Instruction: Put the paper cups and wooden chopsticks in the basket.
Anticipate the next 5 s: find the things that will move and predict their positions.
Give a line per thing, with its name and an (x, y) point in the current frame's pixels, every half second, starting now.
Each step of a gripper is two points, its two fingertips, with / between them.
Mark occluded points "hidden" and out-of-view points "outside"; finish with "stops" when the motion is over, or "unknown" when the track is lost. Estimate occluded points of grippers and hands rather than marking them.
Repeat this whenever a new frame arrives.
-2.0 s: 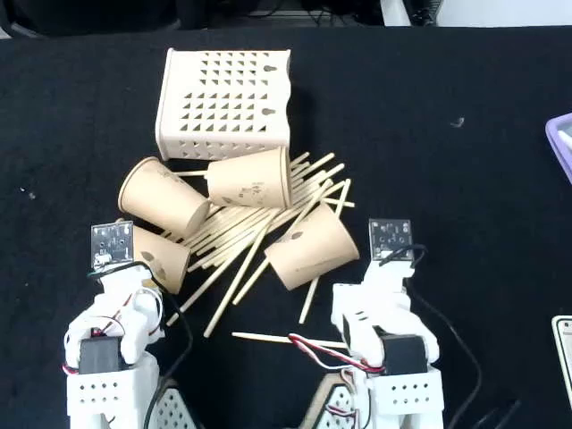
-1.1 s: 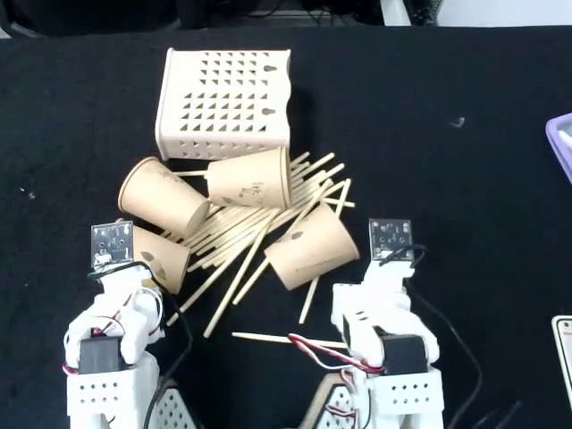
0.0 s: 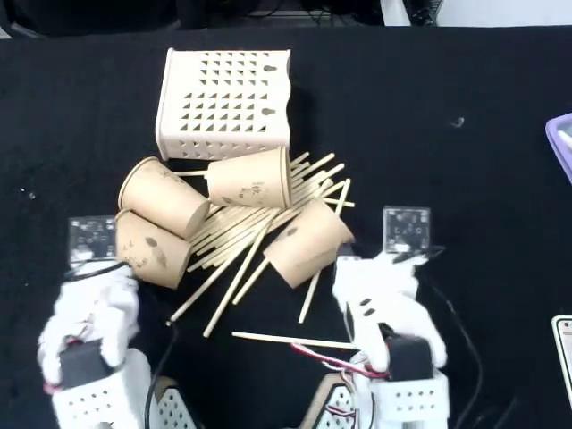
beige plastic basket: (224, 104) (224, 104) (224, 104) (224, 104) (224, 102) (125, 83) (106, 79) (106, 79) (106, 79) (122, 71) (139, 64)
brown paper cup: (251, 180) (251, 180) (251, 180) (251, 180) (251, 180) (247, 172) (244, 154) (222, 104) (197, 79) (208, 83) (220, 87)
brown paper cup: (148, 249) (139, 265) (140, 263) stops
left gripper: (119, 275)/(112, 277) (0, 196)/(0, 219) (76, 151)/(58, 164) (153, 106)/(115, 109) (175, 105)/(143, 109) (116, 123)/(89, 128) (55, 116)/(32, 125) (64, 48)/(43, 64) (109, 66)/(89, 93) (112, 65)/(97, 81) (114, 64)/(105, 70)
right gripper: (347, 245)/(363, 250) (406, 188)/(416, 186) (395, 157)/(405, 156) (385, 127)/(395, 127) (375, 154)/(386, 154) (375, 160)/(386, 160) stops

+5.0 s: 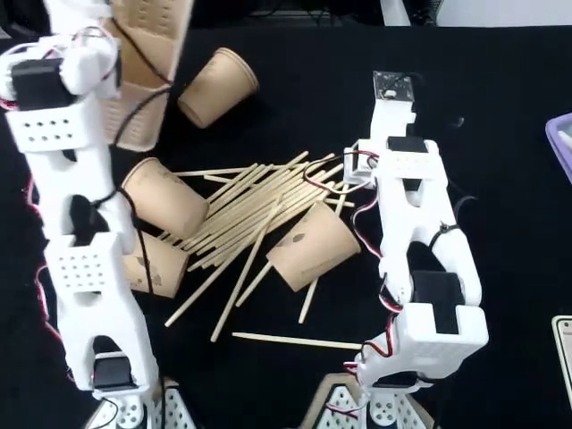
beige plastic basket: (139, 64) (134, 38) (172, 49) (220, 73) (238, 88) (221, 83) (195, 80) (194, 80) (200, 83) (203, 84) (233, 103)
brown paper cup: (220, 87) (226, 93) (226, 93) (253, 117) (273, 130) (271, 128) (271, 128) (271, 128) (271, 128) (271, 128) (298, 178)
left gripper: (114, 64)/(105, 70) (116, 39)/(107, 45) (150, 50)/(141, 54) (195, 78)/(186, 79) (213, 89)/(204, 89) (211, 77)/(177, 88) (177, 61)/(156, 82) (173, 55)/(154, 80) (170, 54)/(150, 79) (189, 79)/(168, 98) (188, 91)/(172, 97)

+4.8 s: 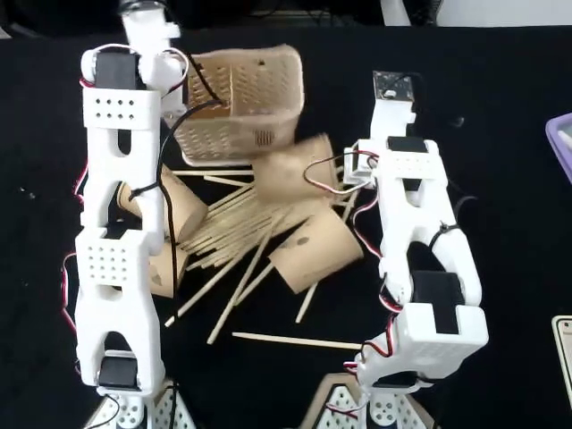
brown paper cup: (296, 171) (302, 189) (303, 193) (303, 193) (298, 186) (299, 177) (310, 181) (312, 181) (309, 180) (299, 180) (309, 191)
brown paper cup: (316, 249) (319, 259) stops
brown paper cup: (140, 259) (140, 259) (140, 259) (140, 259) (140, 259) (141, 263) (141, 271) stops
left gripper: (189, 95)/(175, 100) (186, 84)/(166, 93) (167, 68)/(141, 79) (126, 77)/(98, 90) (107, 147)/(83, 160) (143, 216)/(125, 231) (144, 231)/(131, 249) (139, 232)/(128, 249) stops
right gripper: (375, 161)/(386, 161) (375, 161)/(386, 161) (376, 156)/(390, 156) (358, 164)/(377, 162) (328, 182)/(350, 177) (331, 180)/(348, 176) (339, 181)/(352, 178) (341, 186)/(356, 184) (339, 186)/(358, 184) (327, 188)/(356, 182) (330, 178)/(352, 171)

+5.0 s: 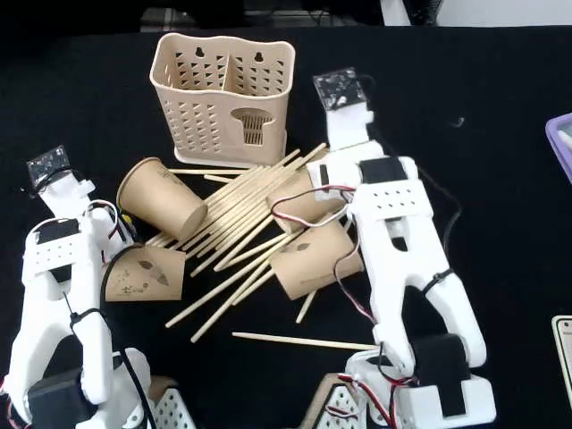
brown paper cup: (310, 192) (309, 196) (299, 203) (310, 201) (346, 197) (355, 198) (340, 166) (304, 103) (271, 45) (262, 64) (256, 76)
brown paper cup: (317, 258) (317, 259) (319, 262) (320, 264) (319, 267) stops
right gripper: (331, 177)/(352, 170) (325, 176)/(344, 165) (323, 189)/(337, 179) (334, 194)/(345, 184) (360, 193)/(371, 184) (357, 198)/(367, 189) (333, 174)/(344, 165) (297, 121)/(308, 112) (263, 72)/(273, 63) (265, 71)/(283, 61) (305, 114)/(332, 103)

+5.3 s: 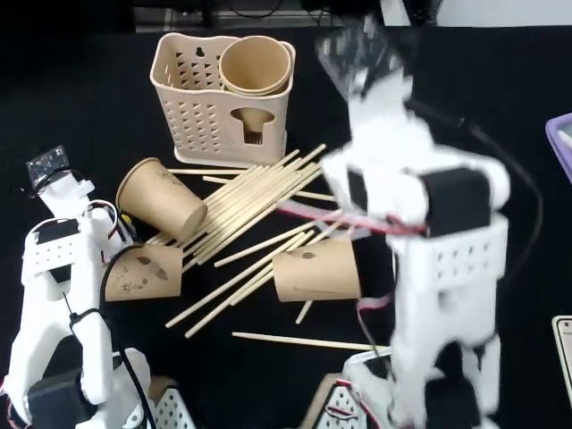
brown paper cup: (319, 270) (319, 270) (312, 266) (322, 209) (293, 100) (259, 52) (258, 58) (254, 65) stops
left gripper: (139, 232)/(128, 249) (139, 232)/(128, 249) (139, 232)/(128, 249) (139, 232)/(128, 249) (139, 232)/(128, 249) (139, 232)/(128, 249) (139, 232)/(128, 249) (139, 232)/(128, 249) (139, 232)/(128, 249) (132, 208)/(116, 226) (135, 189)/(118, 201)
right gripper: (350, 166)/(379, 156) (334, 259)/(365, 243) (336, 261)/(351, 251) (339, 205)/(350, 196) (309, 109)/(319, 100) (268, 67)/(279, 58) (266, 65)/(280, 57) (266, 50)/(286, 44) (351, 88)/(378, 80) (349, 204)/(372, 197) (341, 245)/(362, 238)

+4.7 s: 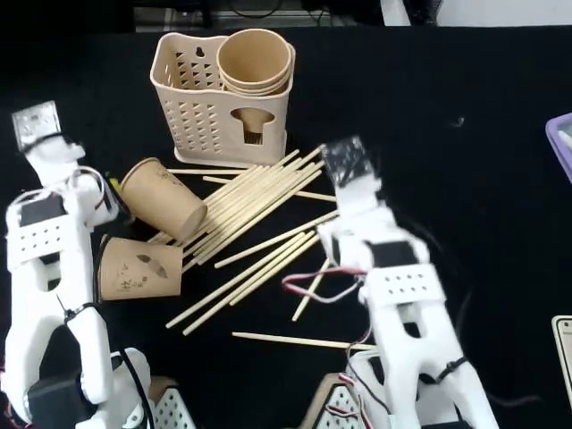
brown paper cup: (161, 199) (170, 207) (189, 221) (210, 238) (216, 243) (218, 243) (218, 243) (199, 248) (192, 151) (240, 61) (264, 49)
brown paper cup: (139, 270) (139, 270) (139, 269) (137, 268) (137, 268) (138, 268) (138, 268) (126, 268) stops
left gripper: (125, 191)/(105, 207) (141, 188)/(126, 197) (175, 200)/(162, 205) (220, 229)/(206, 233) (236, 240)/(219, 244) (229, 231)/(207, 235) (207, 229)/(184, 231) (186, 240)/(177, 241) (170, 147)/(159, 148) (220, 72)/(206, 75) (248, 56)/(230, 62)
right gripper: (341, 241)/(363, 234) (341, 247)/(362, 240) (341, 250)/(361, 243) (346, 249)/(366, 242) (354, 247)/(374, 241) stops

